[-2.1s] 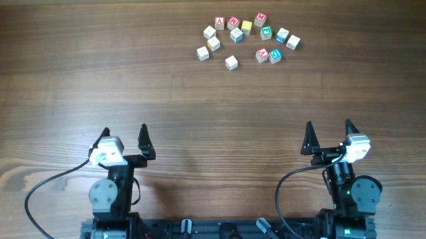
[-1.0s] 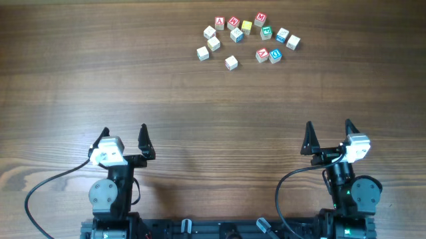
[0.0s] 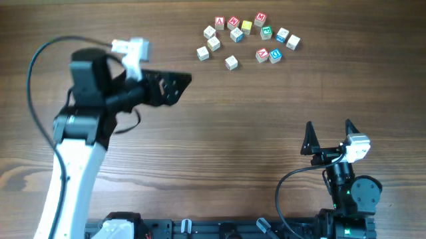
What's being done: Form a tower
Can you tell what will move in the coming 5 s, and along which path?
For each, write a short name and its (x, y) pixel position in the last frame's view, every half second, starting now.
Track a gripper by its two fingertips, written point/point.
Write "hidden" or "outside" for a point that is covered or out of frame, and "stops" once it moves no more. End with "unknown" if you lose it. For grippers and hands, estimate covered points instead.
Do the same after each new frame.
white wooden block with yellow side: (214, 44) hidden hidden hidden hidden hidden (235, 79) hidden hidden (230, 90) (230, 90)
left gripper: (189, 75)/(191, 79) (198, 56)/(204, 66) (208, 37)/(217, 53) (210, 40)/(218, 49) (211, 40)/(220, 49) (217, 43)/(226, 52) (230, 73)/(235, 84) (228, 85)/(231, 97) (227, 82)/(232, 99) (207, 81)/(213, 103) (160, 86)/(160, 110)

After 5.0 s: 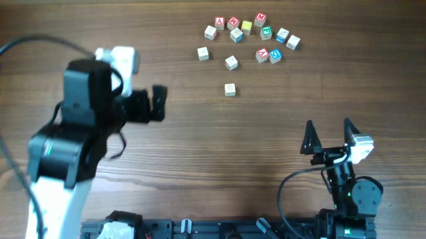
red letter A block: (262, 55) (262, 55) (262, 55) (262, 55) (264, 46) (243, 66) (229, 82) stops
left gripper: (160, 86)/(160, 110) (141, 129)/(145, 154) (135, 141)/(139, 166) stops
right gripper: (310, 120)/(347, 118) (303, 104)/(305, 83) (262, 68)/(277, 58) (253, 59)/(272, 55) (258, 53)/(270, 50) (237, 67)/(249, 65) (222, 83)/(236, 81) (223, 84)/(237, 83) (221, 85)/(240, 83) (216, 87)/(244, 85) (232, 74)/(261, 73)

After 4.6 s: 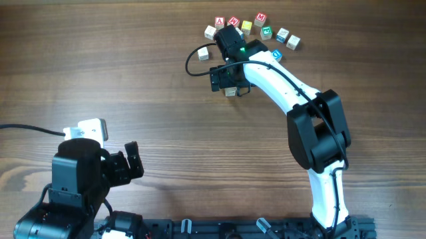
right gripper: (216, 88)/(245, 85) (238, 69)/(267, 68) (260, 51)/(289, 51) (267, 63)/(283, 59) (246, 61)/(260, 58) (232, 73)/(246, 71) (224, 84)/(238, 82) (223, 85)/(240, 82) (221, 90)/(243, 85) (223, 92)/(239, 88) (224, 92)/(238, 89)

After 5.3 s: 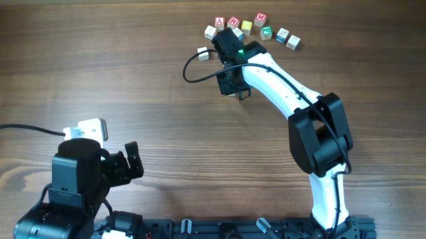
right gripper: (224, 92)/(238, 89) (220, 94)/(242, 89) (216, 96)/(246, 89) (214, 96)/(247, 89) (215, 95)/(244, 89) (218, 94)/(241, 90) (220, 94)/(240, 91) (222, 93)/(239, 91) (223, 93)/(239, 92) (224, 93)/(240, 92) (222, 92)/(243, 92)

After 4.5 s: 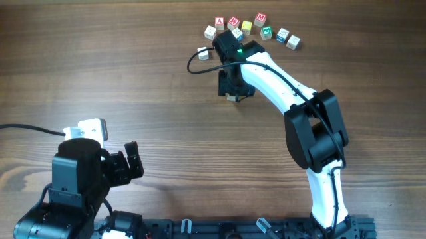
right gripper: (224, 93)/(240, 92) (222, 92)/(244, 92) (220, 91)/(248, 91) (218, 90)/(252, 91) (216, 93)/(250, 94) (219, 95)/(245, 96) (218, 94)/(248, 95) (215, 92)/(252, 94) stops

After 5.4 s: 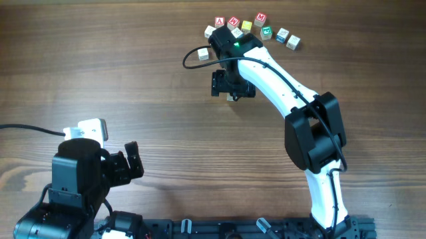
left gripper: (134, 142)/(138, 167) (134, 142)/(138, 167) (134, 142)/(138, 167) (134, 142)/(138, 167) (134, 142)/(138, 167) (134, 142)/(138, 167) (134, 142)/(138, 167) (134, 142)/(138, 167) (134, 142)/(138, 167) (120, 135)/(140, 149) (100, 125)/(141, 121)
right gripper: (216, 93)/(251, 94) (211, 90)/(253, 90) (234, 52)/(270, 54) (291, 66)/(299, 28) (314, 77)/(323, 37) (348, 91)/(366, 40) (355, 105)/(388, 86) (337, 112)/(374, 119) (325, 115)/(358, 122) (322, 117)/(353, 123) (322, 117)/(353, 123)

